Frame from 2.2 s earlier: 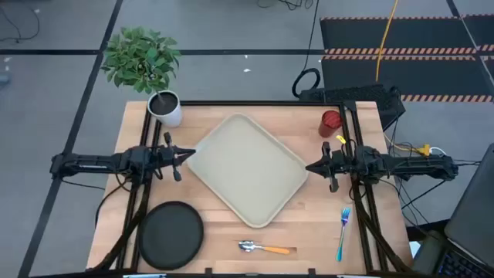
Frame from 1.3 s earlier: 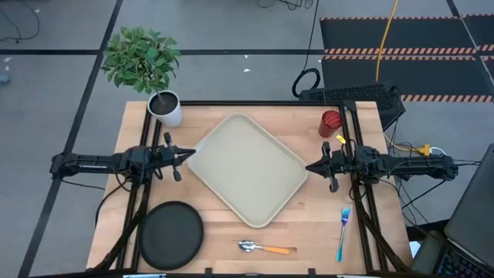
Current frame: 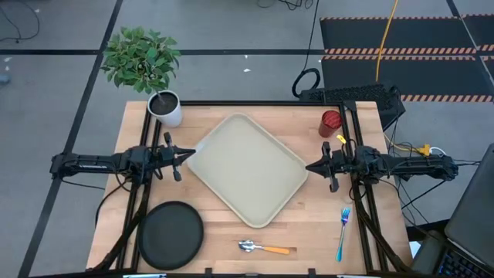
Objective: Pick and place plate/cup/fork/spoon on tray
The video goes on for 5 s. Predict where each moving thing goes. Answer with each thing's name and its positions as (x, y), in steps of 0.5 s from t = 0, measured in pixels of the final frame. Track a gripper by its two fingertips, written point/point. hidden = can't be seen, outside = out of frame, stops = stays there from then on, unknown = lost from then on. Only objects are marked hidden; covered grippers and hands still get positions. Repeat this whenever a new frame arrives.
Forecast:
beige tray: (247, 170) (247, 170) (247, 170) (247, 170) (247, 170) (247, 170) (247, 170) (247, 170) (252, 162) (257, 160) (250, 177)
robot's right gripper: (305, 170)/(305, 169) (310, 163)/(309, 163) (311, 162)/(311, 161) (328, 135)/(328, 133) (261, 153)/(261, 144) (283, 180)/(281, 172) (296, 195)/(293, 187) (294, 192)/(292, 185) (295, 189)/(294, 186) (301, 189)/(300, 188) (301, 193)/(301, 192)

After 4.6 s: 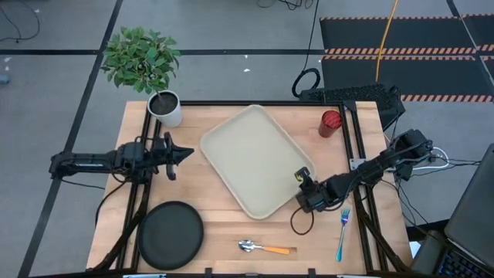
beige tray: (258, 161) (249, 181) (246, 183) (247, 181) (250, 178) stops
robot's left gripper: (194, 151)/(194, 151) (199, 148)/(199, 148) (204, 148)/(204, 148) (204, 151)/(204, 151) (203, 157)/(203, 157) (203, 159)/(203, 159) (201, 159)/(201, 159) (201, 157)/(201, 157) (208, 165)/(208, 166) (208, 174)/(208, 175) (205, 183)/(205, 183)
robot's right gripper: (300, 190)/(300, 189) (301, 192)/(300, 192) (302, 178)/(301, 178) (300, 164)/(299, 164) (302, 158)/(301, 158) (303, 158)/(297, 156) (287, 162)/(288, 154) (290, 207)/(291, 199) (293, 197)/(294, 190) (298, 194)/(299, 187) (300, 189)/(301, 182)

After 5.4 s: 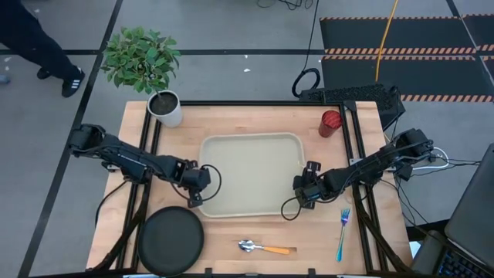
robot's left gripper: (203, 189)/(203, 189) (203, 186)/(203, 186) (202, 186)/(202, 186) (201, 187)/(201, 189) (202, 188)/(202, 189) (202, 190)/(203, 191) (203, 190)/(203, 192) (205, 191)/(205, 192) (213, 182)/(213, 183) (189, 203)/(189, 205) (185, 211)/(184, 215)
robot's right gripper: (300, 186)/(301, 179) (300, 188)/(302, 181) (301, 191)/(303, 184) (301, 193)/(302, 186) (299, 189)/(301, 181) (301, 185)/(303, 178) (302, 185)/(303, 178) (300, 184)/(302, 177) (297, 182)/(298, 175) (293, 177)/(294, 170) (292, 173)/(294, 166)

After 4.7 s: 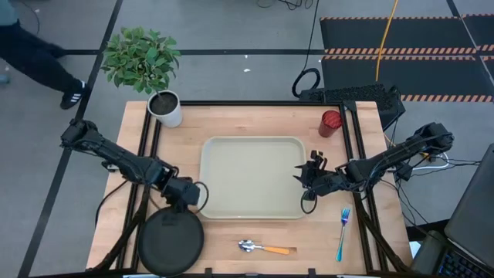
black plate: (171, 240) (171, 240) (171, 240) (174, 241) (180, 242) (213, 218) (228, 191) (229, 179) (230, 181) (233, 183) (235, 183)
robot's left gripper: (187, 212)/(187, 213) (183, 204)/(180, 212) (181, 203)/(178, 212) (176, 210)/(175, 211) (183, 208)/(183, 208) (198, 194)/(198, 194) (205, 168)/(205, 168) (206, 161)/(206, 161) (211, 159)/(211, 159) (218, 157)/(219, 159) (218, 156)/(219, 159)

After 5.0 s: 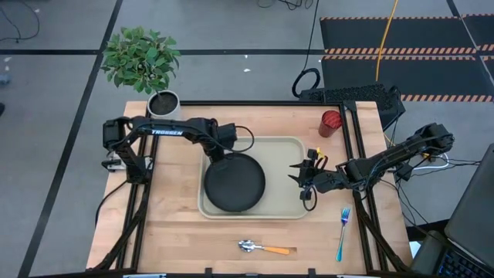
robot's left gripper: (218, 156)/(219, 159) (208, 160)/(208, 163) (227, 157)/(227, 161) (250, 154)/(249, 158) (238, 159)/(238, 163) (226, 159)/(225, 163) (224, 171)/(224, 175) stops
robot's right gripper: (287, 174)/(289, 166) (294, 178)/(295, 171) (282, 196)/(281, 187) (278, 181)/(277, 172) (278, 168)/(280, 159) (257, 169)/(259, 161) (251, 177)/(253, 170) (254, 180)/(256, 173) (261, 182)/(263, 175) (264, 177)/(266, 170) (264, 177)/(266, 170)

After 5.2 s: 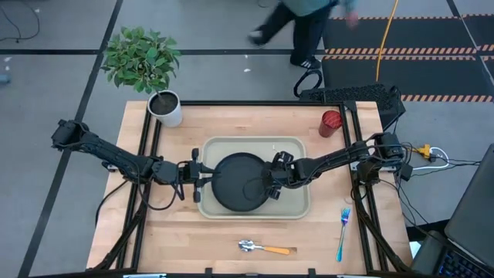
red cup: (330, 124) (330, 124) (330, 124) (330, 124) (330, 124) (330, 124) (330, 124) (330, 124) (329, 120) (321, 132) hidden
robot's right gripper: (267, 177)/(270, 171) (272, 172)/(276, 165) (279, 154)/(283, 147) (315, 131)/(321, 126) (323, 124)/(329, 121) (321, 126)/(327, 122) (320, 125)/(325, 121) (320, 126)/(324, 123) (324, 127)/(324, 127) (317, 132)/(317, 132) (296, 141)/(296, 141)

